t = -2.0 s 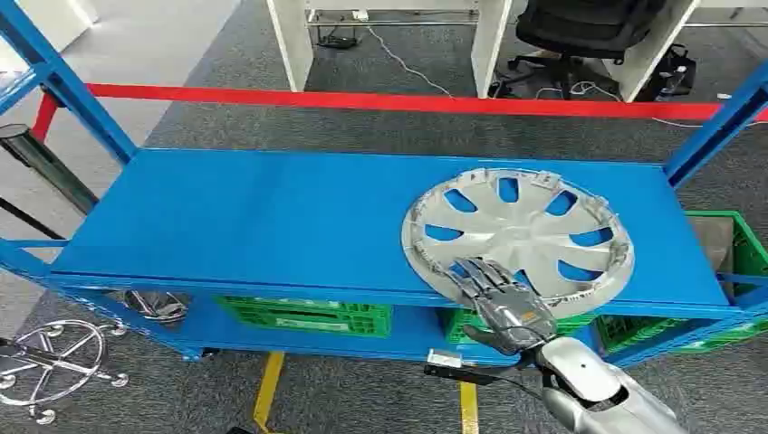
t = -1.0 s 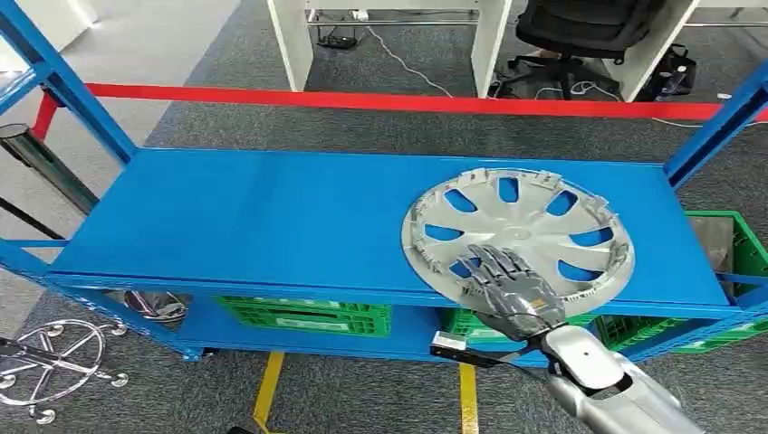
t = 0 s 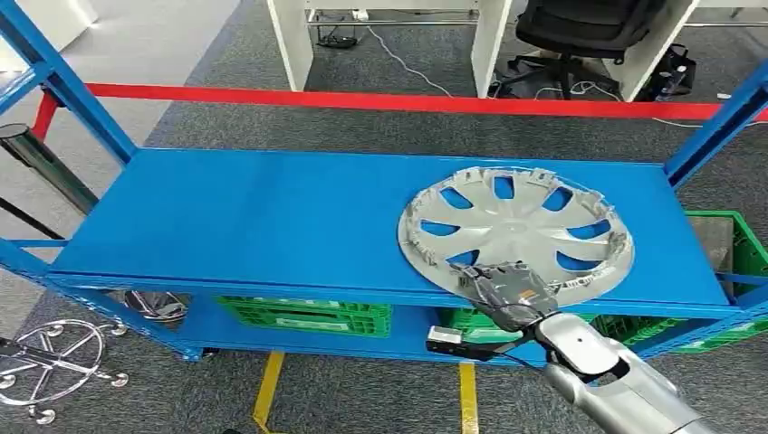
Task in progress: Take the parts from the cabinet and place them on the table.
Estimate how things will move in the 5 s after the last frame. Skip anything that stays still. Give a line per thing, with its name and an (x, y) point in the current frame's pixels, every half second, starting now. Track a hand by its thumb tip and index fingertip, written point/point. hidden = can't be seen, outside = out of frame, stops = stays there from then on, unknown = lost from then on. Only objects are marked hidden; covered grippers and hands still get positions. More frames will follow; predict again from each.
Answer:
gray plastic wheel cover: (516, 239) (488, 238) (444, 198) (423, 180) (410, 170) (408, 165) (413, 166) (419, 165) (426, 163) (425, 162) (424, 170)
right robot hand: (478, 301)/(454, 266) (470, 295)/(443, 262) (449, 302)/(410, 267) (443, 311)/(397, 279) (442, 318)/(391, 293) (443, 320)/(390, 296) (446, 321)/(394, 295) (448, 317)/(396, 290) (453, 311)/(403, 283) stops

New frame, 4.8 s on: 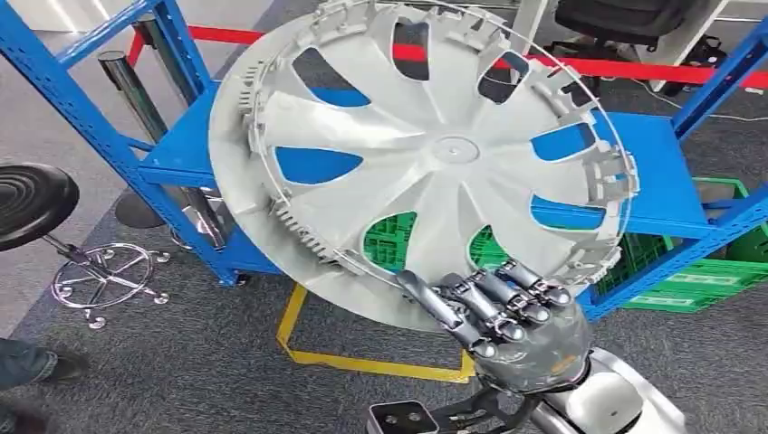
gray plastic wheel cover: (422, 165) (427, 177) (442, 187) (439, 183) (437, 178) (438, 176) (436, 175) (434, 175) (426, 176) (434, 168) (420, 169)
right robot hand: (450, 306)/(401, 276) (450, 313)/(400, 285) (461, 319)/(412, 291) (460, 317)/(410, 289) (459, 316)/(409, 287) (457, 313)/(407, 284) (455, 312)/(406, 282) (455, 312)/(406, 283) (452, 313)/(402, 284) (456, 303)/(409, 271) (450, 309)/(399, 279)
human hand (standing person) on the left: outside outside outside outside outside (17, 157)/(13, 169) (35, 135)/(29, 145) (53, 128)/(47, 137) (65, 113)/(60, 121) (60, 119)/(55, 127) (65, 110)/(60, 119)

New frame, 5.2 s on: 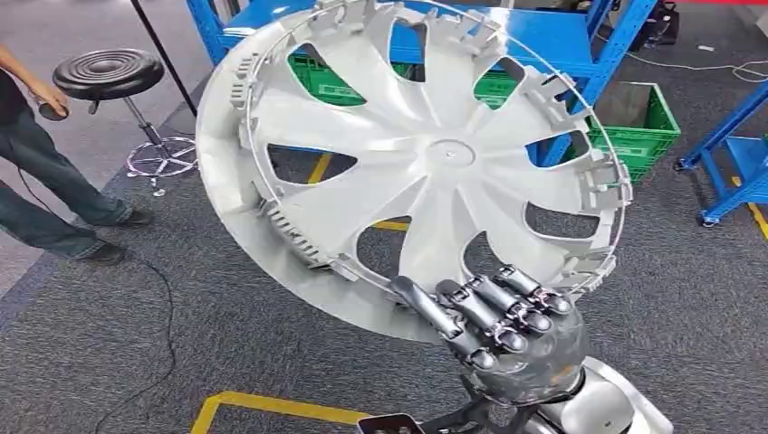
gray plastic wheel cover: (414, 169) (394, 180) (419, 188) stops
right robot hand: (448, 312)/(395, 282) (464, 323)/(418, 300) (477, 321)/(435, 296) (479, 319)/(437, 294) (481, 320)/(439, 295) (477, 322)/(434, 298) stops

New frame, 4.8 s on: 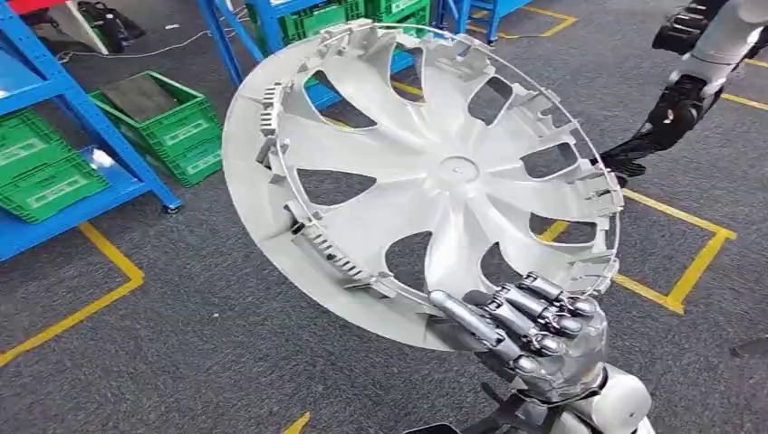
gray plastic wheel cover: (422, 186) (418, 183) (419, 186) (419, 185) (417, 188) (416, 190) (416, 188) (420, 185) (407, 183) (420, 180) (409, 182)

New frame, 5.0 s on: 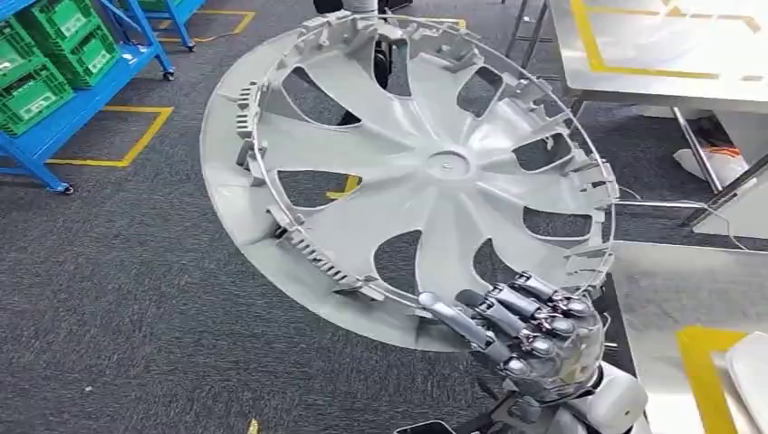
gray plastic wheel cover: (409, 182) (411, 181) (410, 180) (410, 182) (408, 184) (396, 187) (383, 190) (374, 192) (380, 193) (385, 194) (386, 188)
right robot hand: (468, 323)/(421, 299) (469, 321)/(423, 297) (470, 320)/(425, 296) (472, 319)/(427, 294) (470, 318)/(427, 292) (457, 317)/(413, 292) (445, 317)/(399, 293) (434, 316)/(388, 293) (433, 312)/(388, 288) (433, 308)/(389, 283) (432, 303)/(389, 278)

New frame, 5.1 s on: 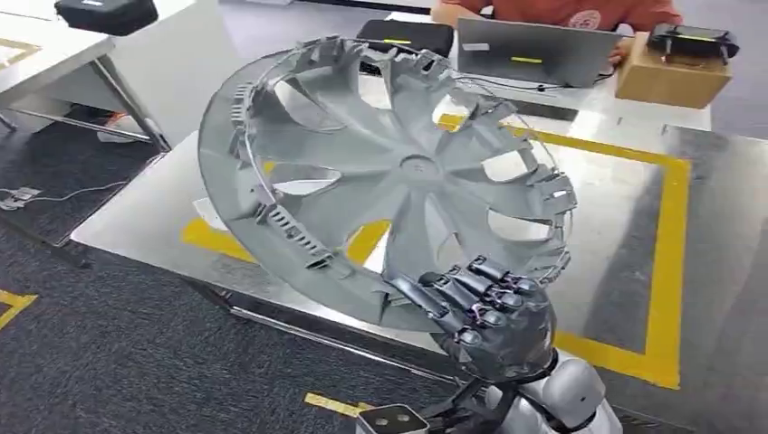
gray plastic wheel cover: (385, 185) (376, 186) (384, 182) (374, 183) (406, 178) (413, 195) (419, 214) (432, 232) (433, 247) (423, 265) (421, 269)
right robot hand: (432, 302)/(389, 277) (427, 305)/(379, 282) (428, 301)/(383, 275) (420, 302)/(372, 278) (419, 278)/(376, 247) (407, 268)/(367, 239) (408, 270)/(370, 243) (418, 283)/(384, 257) (413, 301)/(376, 263) (383, 322)/(375, 257) (415, 388)/(460, 318)
human hand (seated person) on the right: (612, 53)/(610, 64) (527, 44)/(526, 54) (416, 35)/(418, 44) (403, 35)/(404, 44) (400, 35)/(401, 45) (399, 39)/(401, 49) stops

